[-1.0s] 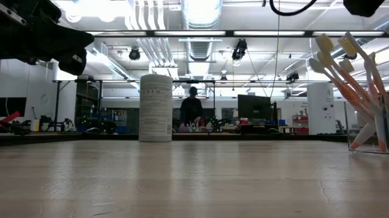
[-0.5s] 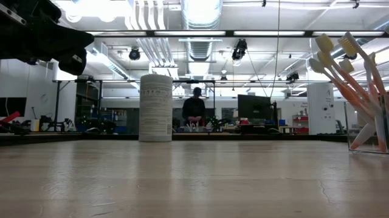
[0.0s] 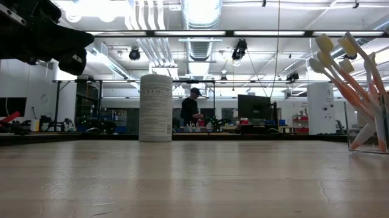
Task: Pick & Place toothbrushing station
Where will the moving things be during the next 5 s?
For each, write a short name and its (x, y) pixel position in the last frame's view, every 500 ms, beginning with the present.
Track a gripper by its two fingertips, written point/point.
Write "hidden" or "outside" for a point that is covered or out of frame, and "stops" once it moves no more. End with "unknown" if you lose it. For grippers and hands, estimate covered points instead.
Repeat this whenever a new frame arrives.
robot's right gripper: outside outside outside outside outside outside/(316, 3) (305, 45)/(307, 50) (307, 67)/(311, 70) (307, 62)/(311, 65) (310, 64)/(315, 66) (313, 72)/(319, 74)

